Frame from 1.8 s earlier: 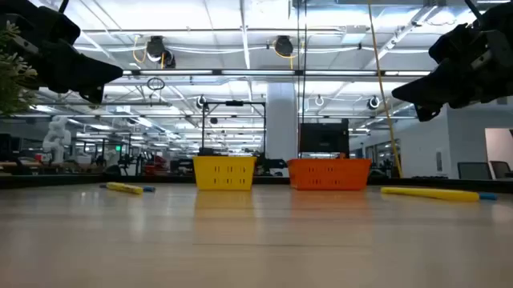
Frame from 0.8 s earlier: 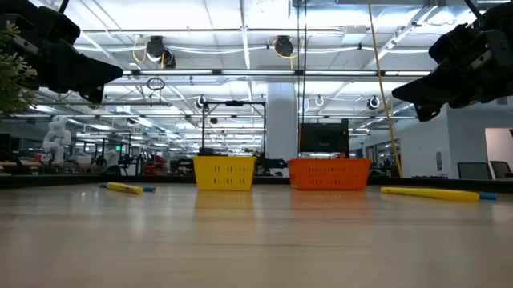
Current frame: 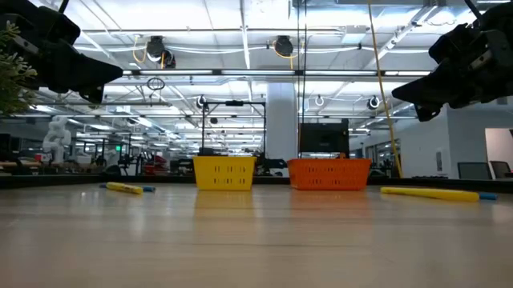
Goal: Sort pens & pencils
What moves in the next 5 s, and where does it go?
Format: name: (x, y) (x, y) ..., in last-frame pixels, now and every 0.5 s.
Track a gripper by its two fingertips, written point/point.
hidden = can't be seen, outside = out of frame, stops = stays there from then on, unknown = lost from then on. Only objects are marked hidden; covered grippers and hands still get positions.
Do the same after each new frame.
robot's left gripper: (121, 73)/(119, 72) (121, 73)/(119, 72) (121, 73)/(119, 72) (121, 73)/(119, 72) (121, 73)/(119, 72) (124, 74)/(122, 72) (135, 46)/(134, 44) (150, 89)/(145, 82) (141, 141)/(131, 139) (152, 137)/(142, 135) (157, 139)/(146, 138)

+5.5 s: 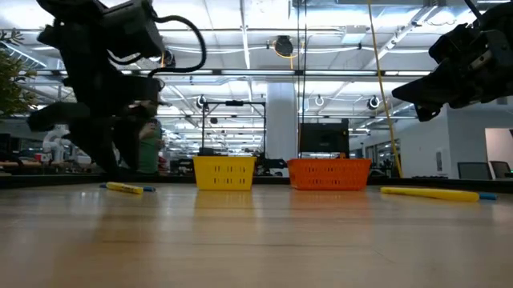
yellow pen: (124, 188) (124, 188) (126, 187) (135, 187) (147, 187) (160, 188) (170, 188) (175, 188) (164, 188) (139, 187) (112, 185)
blue pencil: (127, 187) (127, 187) (130, 187) (148, 187) (156, 186) (161, 186) (164, 186) stops
yellow basket: (224, 173) (224, 173) (224, 173) (224, 173) (224, 173) (224, 173) (224, 173) (224, 173) (233, 173) (239, 173) (239, 173)
robot's left gripper: (135, 166)/(117, 173) (119, 170)/(101, 177) (117, 179)/(99, 183) (129, 183)/(117, 188) (124, 187)/(111, 191) (140, 176)/(129, 180) (179, 157)/(182, 156) (177, 185)/(184, 187) (162, 190)/(165, 191) (144, 182)/(144, 183) (162, 139)/(162, 139)

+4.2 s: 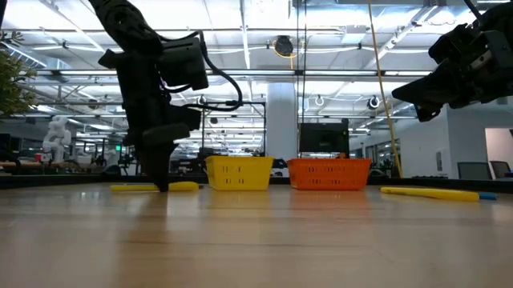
yellow pen: (155, 187) (128, 186) (101, 185) (79, 184) (79, 184) (79, 184) (78, 184) (77, 185) (77, 184) (78, 182) (79, 180)
robot's left gripper: (152, 192)/(153, 193) (148, 165)/(149, 165) (175, 123)/(175, 123) (134, 143)/(137, 144) (99, 172)/(107, 173) (102, 176)/(109, 179) (104, 181)/(111, 183) (100, 189)/(106, 191) (102, 190)/(103, 191) (109, 180)/(110, 181) (110, 180)/(112, 180)

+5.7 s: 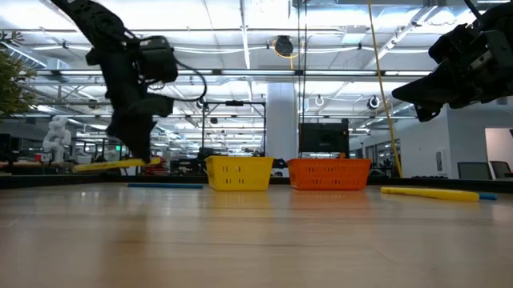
yellow pen: (117, 164) (192, 126) (204, 78) (217, 30) (232, 57) (246, 84) (246, 111) (236, 138) (232, 142) (240, 167) (240, 170)
robot's left gripper: (148, 160)/(150, 160) (213, 112)/(214, 110) (241, 55)/(242, 52) (225, 14)/(226, 11) (225, 13)/(226, 10) (251, 39)/(252, 37) (266, 100)/(268, 98) (249, 120)/(251, 119) (246, 124)/(249, 123) (243, 125)/(252, 122) (231, 69)/(238, 62)

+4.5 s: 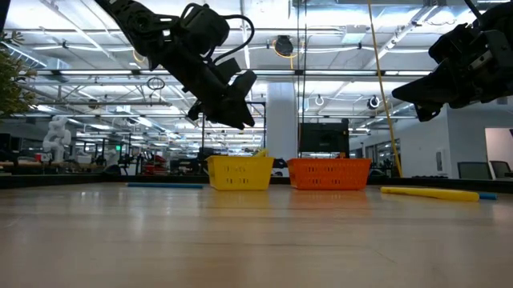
robot's left gripper: (243, 125)/(252, 122) (231, 69)/(238, 62) (192, 25)/(193, 15) (169, 44)/(167, 33) (169, 44)/(167, 32) (169, 42)/(167, 31) (169, 46)/(167, 35) stops
robot's right gripper: (398, 103)/(398, 103) (398, 103)/(398, 103) (398, 103)/(398, 103) (398, 103)/(398, 103) (393, 90)/(393, 90) outside (364, 42)/(364, 42) (386, 101)/(386, 101) (403, 151)/(403, 151) (416, 172)/(419, 172) (421, 189)/(425, 188)

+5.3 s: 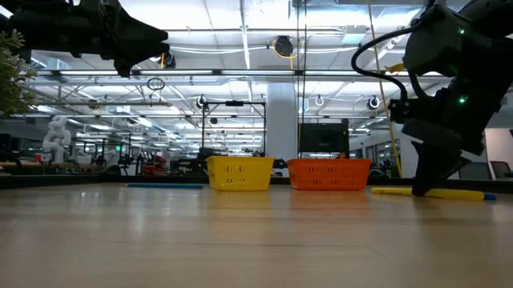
yellow pen: (428, 193) (387, 151) (346, 110) (305, 68) (295, 61) (290, 59) (290, 61) (291, 62) (289, 62) (249, 56) (208, 50)
robot's left gripper: (169, 46)/(167, 35) (169, 46)/(167, 35) (170, 44)/(168, 33) (214, 57)/(213, 46) (263, 42)/(262, 30) (274, 34)/(276, 22) (274, 39)/(276, 27) (288, 44)/(291, 32) (289, 46)/(290, 43) (273, 46)/(274, 44) (208, 33)/(208, 31)
robot's right gripper: (423, 189)/(424, 188) (407, 170)/(408, 170) (339, 106)/(339, 107) (305, 65)/(305, 66) (291, 68)/(292, 69) (291, 62)/(291, 63) (291, 61)/(291, 62) (291, 62)/(291, 63) (291, 62)/(291, 63) (297, 58)/(297, 70) (339, 44)/(333, 62)

